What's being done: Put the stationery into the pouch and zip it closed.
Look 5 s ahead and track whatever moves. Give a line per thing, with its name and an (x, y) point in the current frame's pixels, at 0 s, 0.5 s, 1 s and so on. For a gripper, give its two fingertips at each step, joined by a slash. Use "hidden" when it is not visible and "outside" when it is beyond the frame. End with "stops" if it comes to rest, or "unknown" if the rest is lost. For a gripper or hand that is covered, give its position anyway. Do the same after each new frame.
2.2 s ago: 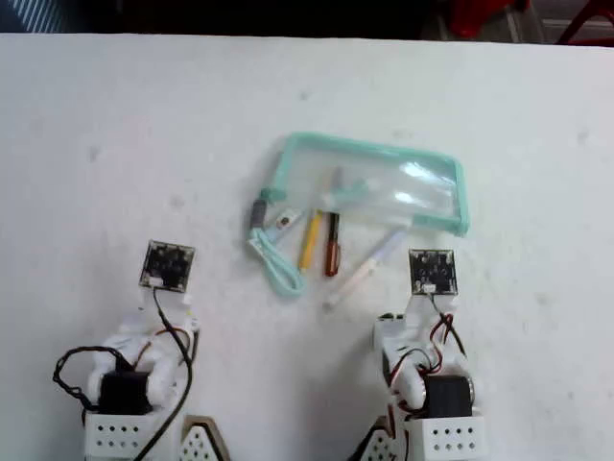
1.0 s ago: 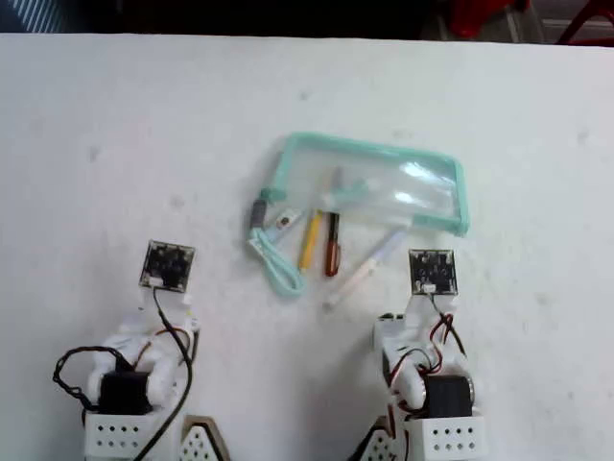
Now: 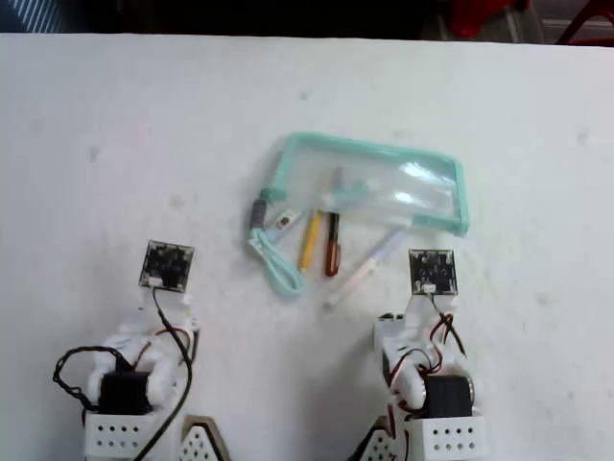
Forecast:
left gripper: (185, 318)/(175, 316) (178, 289)/(166, 287) (173, 265)/(160, 263) (176, 260)/(161, 258) (185, 252)/(170, 249) (199, 244)/(184, 239) (176, 241)/(161, 239) (153, 238)/(137, 238) (129, 235)/(113, 238) (124, 233)/(108, 239) (121, 233)/(105, 240)
right gripper: (388, 315)/(399, 316) (388, 314)/(399, 315) (386, 311)/(398, 312) (380, 296)/(391, 296) (377, 288)/(387, 285) (374, 284)/(385, 279) (360, 282)/(371, 275) (345, 279)/(357, 271) (312, 261)/(324, 251) (254, 230)/(272, 218) (248, 219)/(275, 210)

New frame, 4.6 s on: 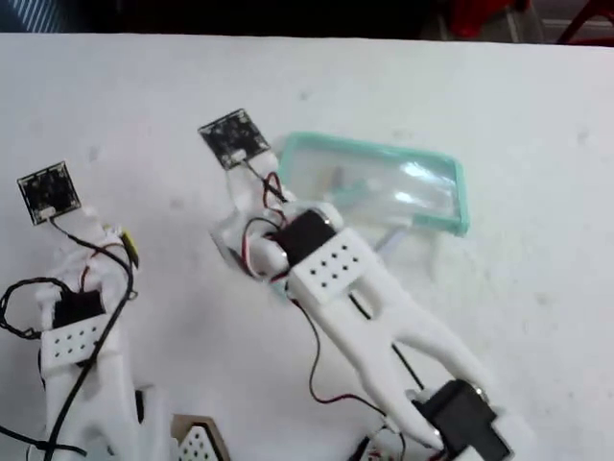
clear pouch with teal trim: (369, 187) (369, 187) (366, 186) (363, 184) (360, 183) (346, 174) (310, 175) (300, 183) (307, 197) (277, 208) (291, 186)
left gripper: (124, 233)/(107, 239) (121, 233)/(105, 240) (121, 233)/(105, 240) (121, 233)/(105, 240) (122, 233)/(105, 239) (130, 230)/(110, 233) (172, 212)/(137, 203) (210, 196)/(153, 180) (237, 203)/(164, 182) (293, 208)/(224, 173) (302, 198)/(257, 167)
right gripper: (245, 227)/(264, 213) (249, 217)/(277, 209) (251, 215)/(272, 208) (252, 213)/(268, 207) (253, 199)/(266, 193) (252, 131)/(267, 122) (282, 91)/(300, 83) (313, 84)/(334, 76) (305, 99)/(327, 89) (287, 111)/(309, 100) (282, 127)/(307, 114)

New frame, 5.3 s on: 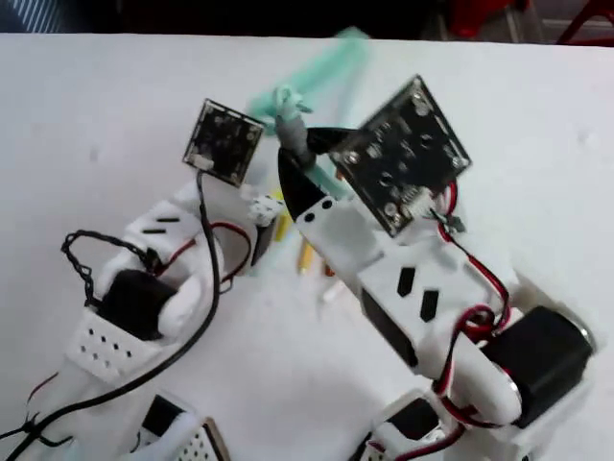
clear pouch with teal trim: (299, 158) (291, 190) (284, 221) (276, 248) (272, 261) (267, 267) (265, 264) (267, 258) (266, 249) (266, 242) (263, 242)
left gripper: (287, 190)/(261, 168) (278, 215)/(248, 200) (270, 240)/(235, 232) (265, 263)/(229, 262) (277, 275)/(237, 263) (275, 266)/(235, 255) (268, 256)/(232, 254) (265, 255)/(230, 254) stops
right gripper: (281, 147)/(307, 129) (277, 165)/(301, 148) (273, 183)/(295, 167) (273, 206)/(293, 191) (275, 227)/(293, 211) (272, 230)/(291, 214) (278, 222)/(297, 207) (289, 209)/(308, 194) (315, 176)/(337, 159) (339, 149)/(370, 125) (342, 141)/(415, 95)

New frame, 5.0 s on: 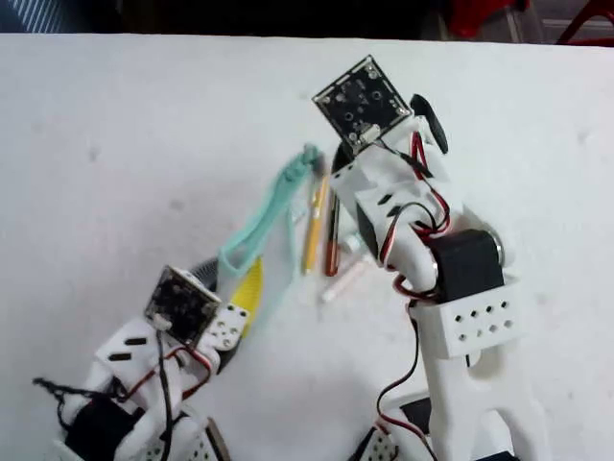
clear pouch with teal trim: (263, 242) (176, 199) (201, 199) (217, 199) (217, 199) (217, 199) (217, 199) (217, 199) (218, 200) (232, 209) (236, 211)
green glue stick with white cap: (370, 231) (370, 231) (370, 231) (370, 231) (370, 231) (370, 231) (370, 231) (368, 231) (369, 231) (374, 217) (308, 193)
left gripper: (261, 256)/(228, 255) (173, 226)/(136, 239) (198, 216)/(167, 227) (214, 210)/(185, 220) (214, 211)/(185, 220) (215, 211)/(185, 221) (215, 211)/(185, 221) (215, 211)/(185, 221) (217, 212)/(186, 221) (234, 231)/(183, 234) (238, 235)/(182, 237)
right gripper: (342, 141)/(415, 95) (358, 163)/(431, 117) (364, 183)/(424, 169) (377, 197)/(422, 211) (369, 204)/(407, 226) (357, 211)/(393, 233) (362, 216)/(395, 238) (359, 219)/(386, 239) (364, 219)/(383, 234) (367, 207)/(385, 220) (289, 179)/(313, 174)

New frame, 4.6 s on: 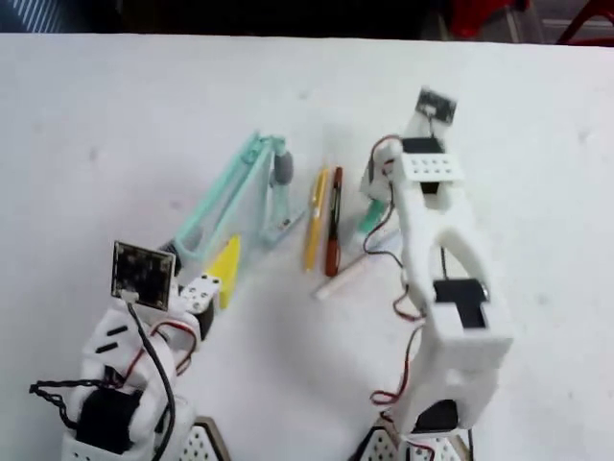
green glue stick with white cap: (375, 214) (292, 188) (208, 161) (196, 162) (215, 170) (232, 202) hidden (248, 240) (249, 242) stops
right gripper: (367, 204)/(386, 216) (269, 173)/(295, 164) (171, 142)/(203, 111) (164, 148)/(195, 124) (186, 160)/(218, 137) (204, 198)/(235, 175) (196, 210)/(236, 172) (247, 171)/(300, 128) (334, 166)/(387, 147) (422, 197)/(470, 213) (402, 215)/(439, 233)

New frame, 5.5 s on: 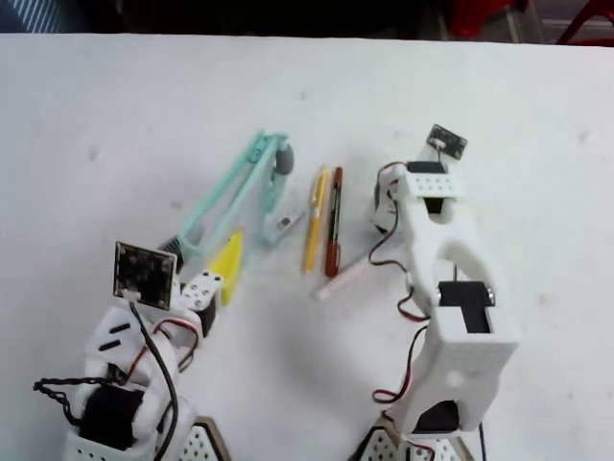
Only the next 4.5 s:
pastel pink and lavender pen: (365, 261) (367, 265) (373, 269) (384, 270) (396, 271) (390, 270) (383, 254) (375, 232) (353, 195) (294, 141)
right gripper: (382, 233)/(409, 253) (388, 235)/(407, 251) (394, 235)/(410, 247) (401, 232)/(417, 242) (409, 230)/(424, 236) (398, 221)/(414, 224) (388, 199)/(405, 200) (375, 185)/(395, 181) (354, 151)/(381, 143) (291, 88)/(320, 80)

